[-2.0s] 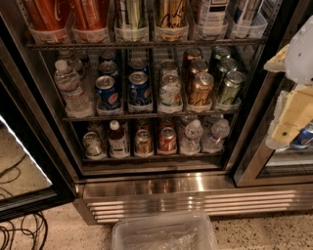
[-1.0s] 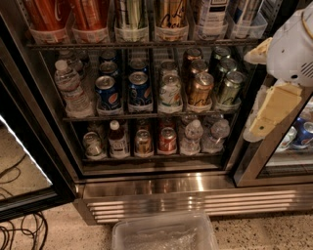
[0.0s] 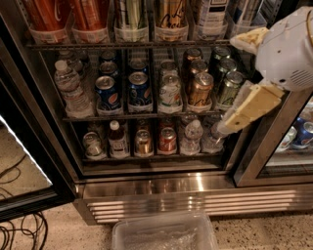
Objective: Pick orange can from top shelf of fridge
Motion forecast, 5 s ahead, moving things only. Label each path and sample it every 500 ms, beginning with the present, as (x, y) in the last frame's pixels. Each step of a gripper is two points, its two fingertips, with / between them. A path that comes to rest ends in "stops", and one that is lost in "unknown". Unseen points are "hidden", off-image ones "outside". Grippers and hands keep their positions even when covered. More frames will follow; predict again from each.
robot gripper: (220, 130)/(230, 41) (204, 120)/(220, 30) (189, 116)/(211, 27) (166, 104)/(199, 25) (145, 93)/(185, 20) (144, 92)/(187, 18) (137, 91)/(184, 18) (146, 91)/(207, 19) (141, 77)/(212, 18) (130, 63)/(207, 13) (129, 62)/(207, 13)

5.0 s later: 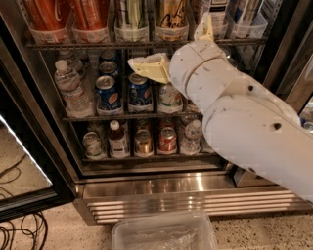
robot gripper: (129, 62)/(207, 13) (130, 52)/(207, 5) (133, 41)/(199, 3) (136, 31)/(200, 2) (140, 22)/(202, 0) (141, 14)/(197, 0) (142, 6)/(193, 0) (145, 6)/(193, 0) (149, 8)/(194, 0) (151, 7)/(195, 0) (151, 5)/(194, 0)

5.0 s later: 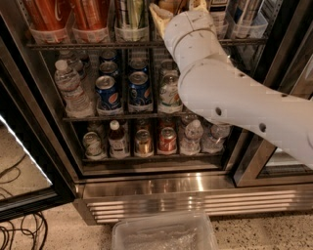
orange LaCroix can: (173, 10) (172, 10) (170, 9) (170, 7) (170, 5) (167, 5) (156, 11) (156, 9) (156, 8) (150, 4) (144, 12)
robot gripper: (151, 5)/(194, 0) (150, 5)/(191, 0) (150, 5)/(188, 0) (151, 3)/(187, 0) (152, 1)/(186, 0) (148, 2)/(181, 0) (135, 7)/(170, 0) (135, 5)/(169, 0) (134, 4)/(169, 0) (130, 1)/(164, 0) (122, 7)/(157, 0)

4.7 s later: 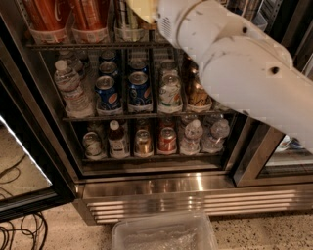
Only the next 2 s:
orange LaCroix can: (146, 1) (142, 18) (146, 47) (152, 73) (152, 81)
robot gripper: (126, 0)/(160, 0) (121, 10)/(155, 0) (124, 40)/(157, 29) (130, 70)/(160, 60) (130, 78)/(160, 67)

